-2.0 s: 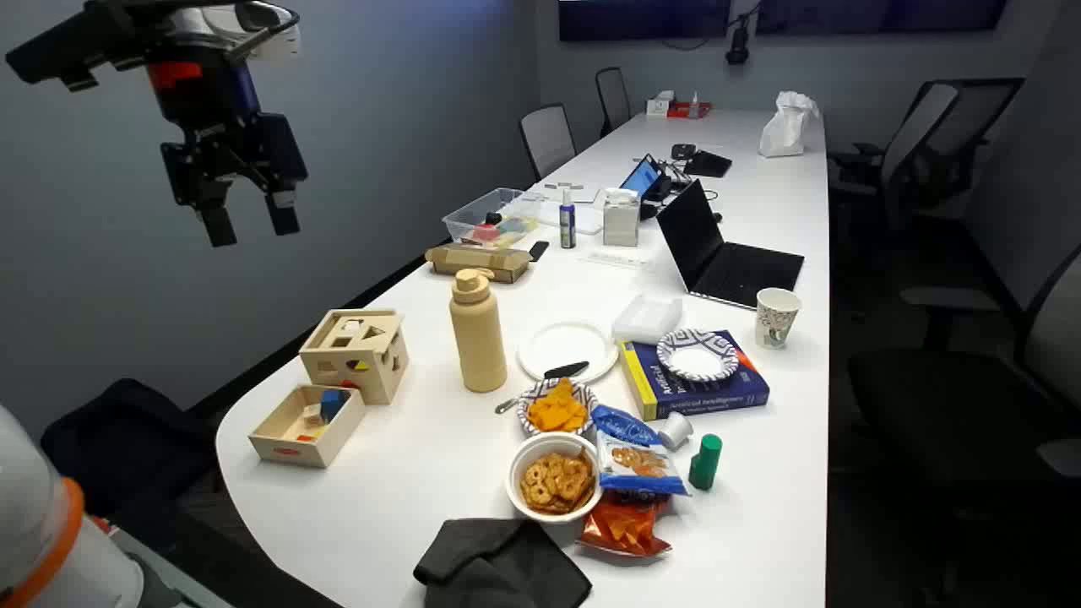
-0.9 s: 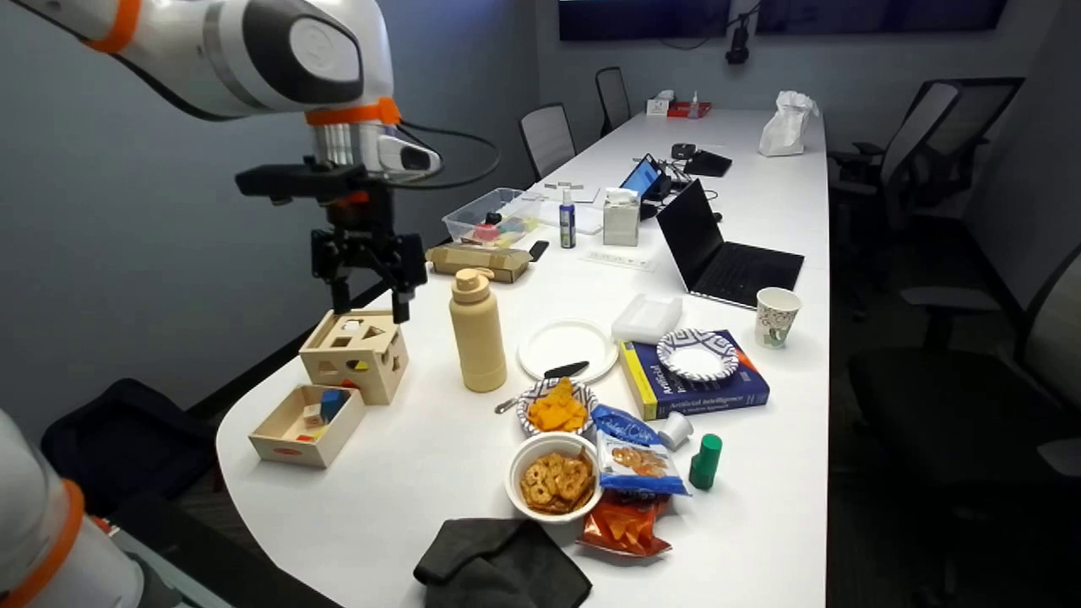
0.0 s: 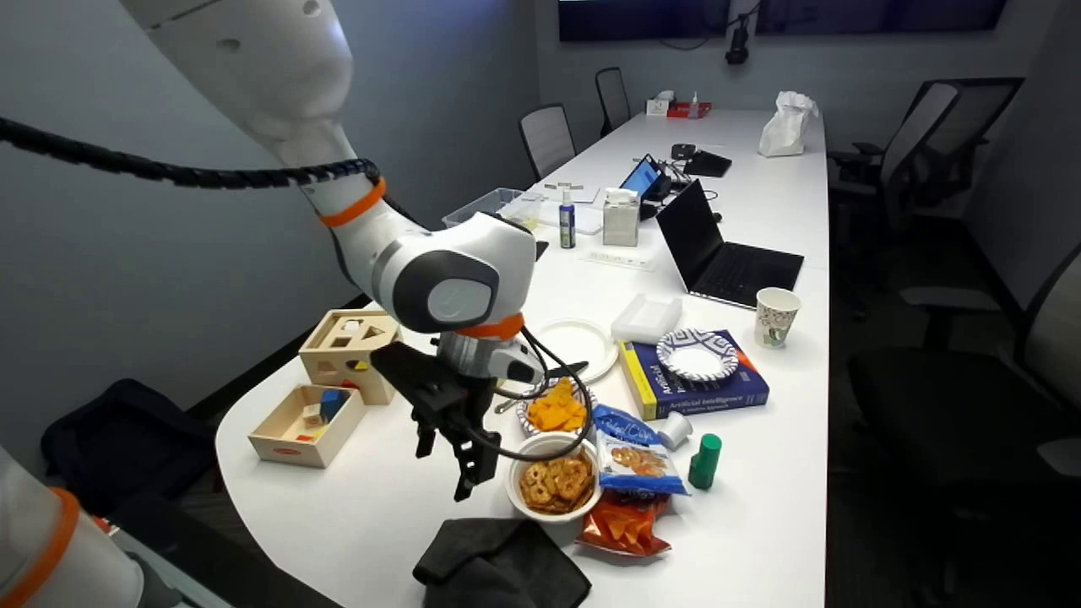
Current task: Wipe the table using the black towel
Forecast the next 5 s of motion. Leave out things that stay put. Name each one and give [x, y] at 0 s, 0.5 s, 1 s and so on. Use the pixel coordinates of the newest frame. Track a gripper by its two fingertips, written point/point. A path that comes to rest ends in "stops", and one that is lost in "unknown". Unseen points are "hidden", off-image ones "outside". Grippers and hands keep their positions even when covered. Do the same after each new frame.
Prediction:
black towel: [500, 573] [500, 573] [500, 573] [502, 573] [488, 566] [439, 514] [429, 490] [422, 468] [416, 446] [434, 473] [440, 472]
gripper: [461, 496]/[424, 458] [476, 553]/[445, 503] [476, 591]/[452, 535] [470, 593]/[457, 561] [459, 563]/[457, 558] [424, 492]/[421, 489] [411, 450]/[408, 448] [419, 433]/[415, 433] [403, 448]/[399, 448] [421, 479]/[417, 478] [435, 462]/[432, 461]

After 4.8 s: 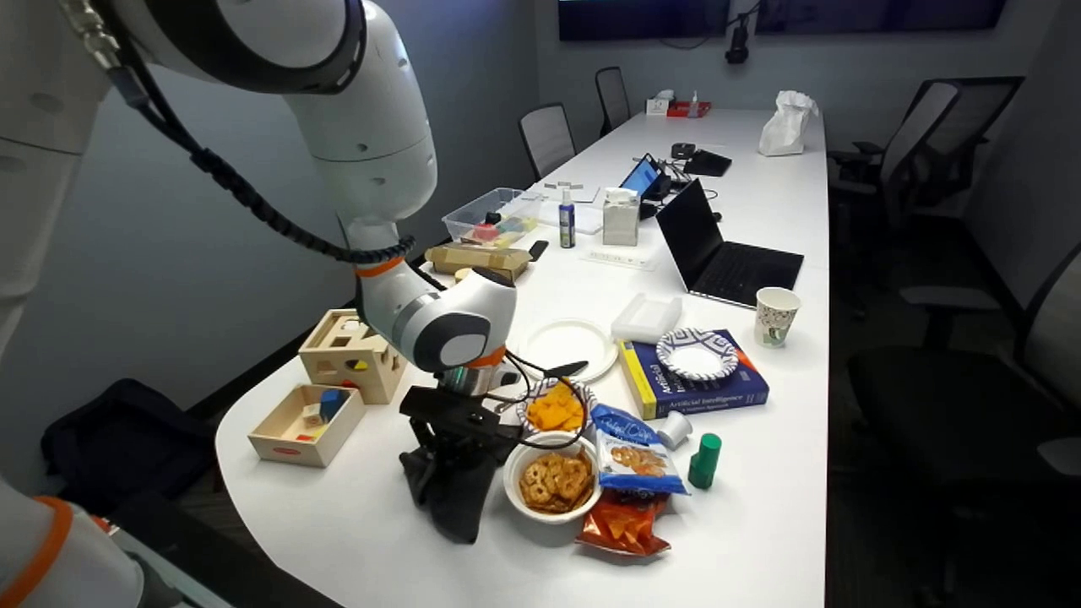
black towel: [451, 483] [422, 456] [428, 468] [436, 482] [444, 497] [408, 466] [404, 505] [421, 539] [437, 524] [394, 491] [365, 530]
gripper: [440, 473]/[436, 471] [411, 449]/[407, 449] [376, 471]/[372, 471] [395, 494]/[392, 493] [431, 480]/[427, 478] [393, 454]/[389, 452] [364, 492]/[360, 491] [401, 533]/[398, 530] [439, 494]/[435, 492] [379, 474]/[375, 472] [342, 516]/[338, 514]

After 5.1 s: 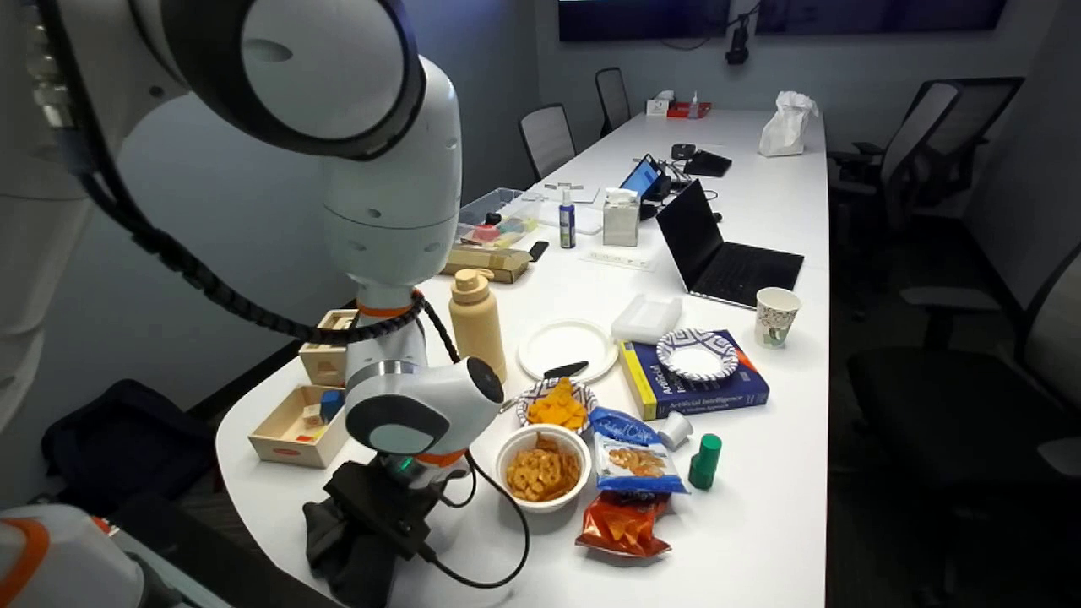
black towel: [361, 544] [422, 561] [446, 524] [444, 465] [423, 453] [392, 485] [399, 534] [406, 519] [422, 516] [446, 533] [470, 550]
gripper: [343, 531]/[340, 528] [390, 553]/[387, 549] [437, 493]/[434, 490] [436, 429]/[432, 427] [412, 435]/[408, 434] [373, 473]/[370, 471] [373, 523]/[369, 521] [406, 503]/[403, 500] [367, 478]/[363, 477] [358, 517]/[354, 515] [437, 525]/[433, 522]

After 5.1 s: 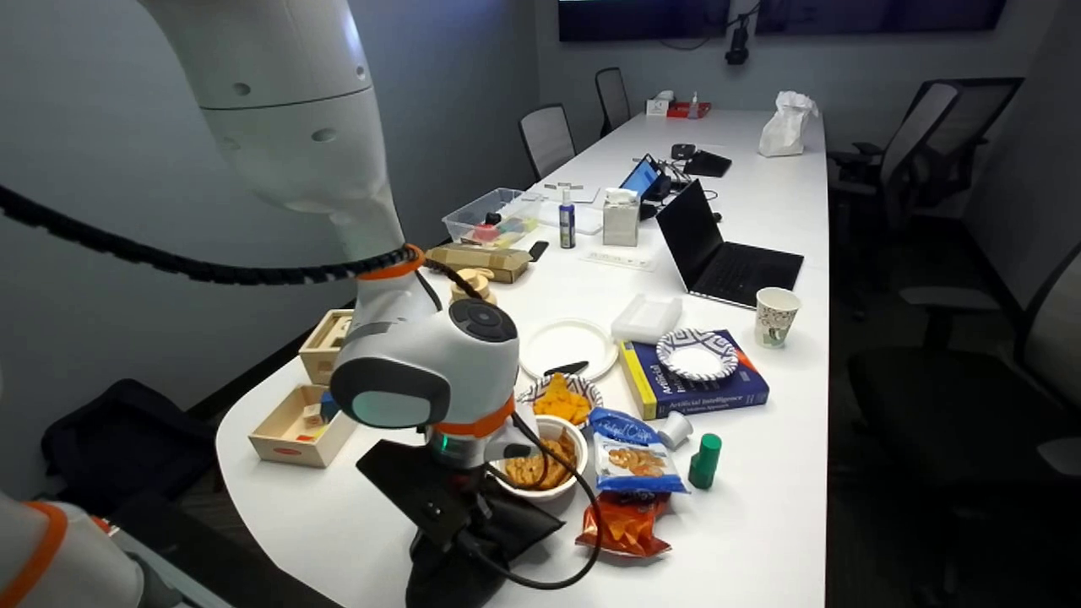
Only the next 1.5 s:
black towel: [473, 552] [510, 556] stops
gripper: [447, 527]/[444, 524] [484, 537]/[480, 532] [502, 541]/[474, 510] [508, 522]/[465, 481]

